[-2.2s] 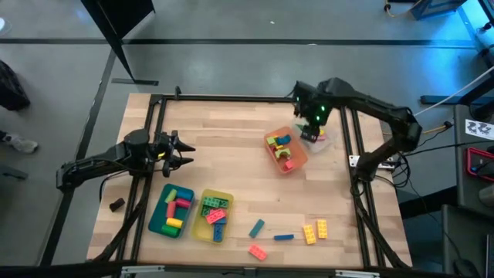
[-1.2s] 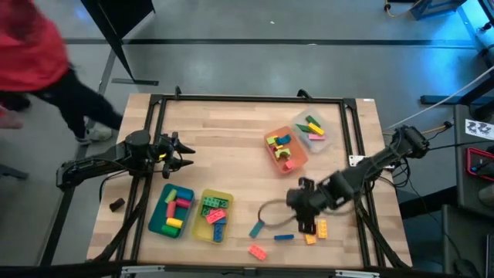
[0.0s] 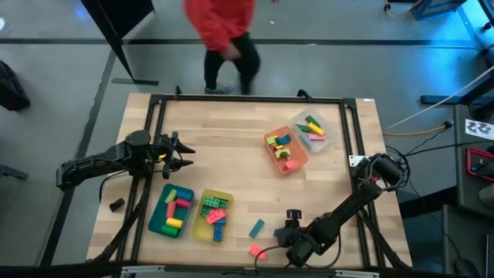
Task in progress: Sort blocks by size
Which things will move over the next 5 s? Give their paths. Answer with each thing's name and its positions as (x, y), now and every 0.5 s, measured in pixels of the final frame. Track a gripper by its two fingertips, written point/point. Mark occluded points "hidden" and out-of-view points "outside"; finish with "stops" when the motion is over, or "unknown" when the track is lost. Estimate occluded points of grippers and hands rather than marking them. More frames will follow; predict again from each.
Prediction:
dark blue bar block: (283, 234) (283, 233) hidden hidden hidden hidden (316, 142) hidden (316, 142) stops
robot's right gripper: (283, 242)/(282, 231) (283, 242)/(284, 231) (277, 228)/(278, 223) (288, 187)/(288, 182) (314, 138)/(315, 132) (324, 124)/(327, 118) (314, 138)/(318, 132) (279, 174)/(279, 166) (260, 215)/(256, 206) (260, 225)/(254, 218) (262, 228)/(257, 221)

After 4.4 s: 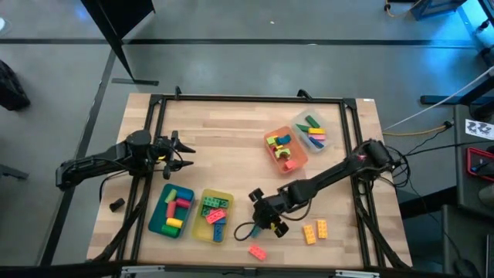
teal bar block: (256, 229) (257, 228) (257, 227) hidden hidden hidden (320, 128) (324, 130) hidden (324, 130) (324, 130)
robot's right gripper: (258, 223)/(253, 216) (262, 228)/(256, 221) (262, 223)/(259, 218) (283, 188)/(280, 182) (302, 147)/(301, 141) (315, 126)/(317, 120) (317, 123)/(320, 117) (304, 137)/(306, 132) (288, 165)/(289, 158) (276, 197)/(275, 189) (283, 222)/(281, 212)

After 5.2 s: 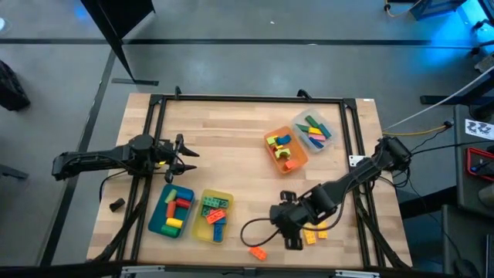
red studded brick: (257, 253) (257, 253) (257, 253) (257, 253) (257, 253) (258, 250) (259, 248) (255, 241) (239, 228) (225, 212) (222, 202)
robot's right gripper: (279, 231)/(279, 219) (260, 245)/(260, 233) (259, 254)/(260, 242) (259, 260)/(260, 248) (258, 258)/(259, 246) (257, 257)/(258, 245) (261, 252)/(262, 240) (258, 247)/(259, 239) (245, 232)/(247, 224) (224, 211)/(225, 203) (222, 208)/(223, 198)

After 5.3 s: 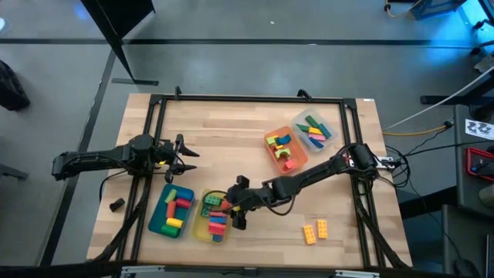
yellow studded brick: (310, 234) (310, 234) hidden hidden hidden hidden hidden (272, 233) (242, 229) (215, 221) (207, 222)
robot's right gripper: (222, 210)/(224, 197) (268, 240)/(270, 226) (300, 240)/(308, 228) (302, 242)/(311, 231) (303, 242)/(312, 231) (304, 242)/(313, 232) (305, 242)/(313, 232) (293, 241)/(297, 235) (241, 240)/(244, 232) (214, 223)/(216, 215) (216, 226)/(218, 215)

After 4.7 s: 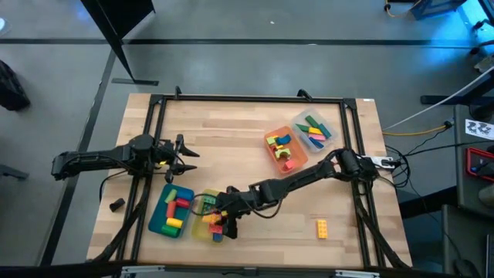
yellow studded brick: (211, 219) (205, 225) (200, 230) stops
yellow studded brick: (322, 229) (322, 229) (322, 229) (322, 229) (322, 229) (322, 228) (297, 230) (262, 232) (245, 223) (229, 215) (215, 207)
robot's right gripper: (215, 224)/(216, 214) (229, 228)/(230, 218) (292, 239)/(296, 229) (313, 236)/(323, 231) (316, 234)/(326, 231) (315, 231)/(324, 228) (300, 231)/(304, 229) (251, 236)/(255, 231) (217, 220)/(219, 214) (214, 213)/(216, 207) (213, 211)/(215, 205)

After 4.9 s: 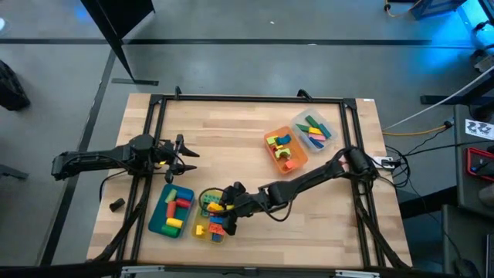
robot's right gripper: (214, 211)/(216, 206) (213, 207)/(215, 201) (213, 205)/(216, 200) (213, 204)/(215, 198) (209, 206)/(213, 195) (218, 184)/(219, 175) (253, 156)/(254, 146) (286, 148)/(288, 138) (306, 150)/(308, 141) (312, 155)/(314, 146) (311, 160)/(312, 151)

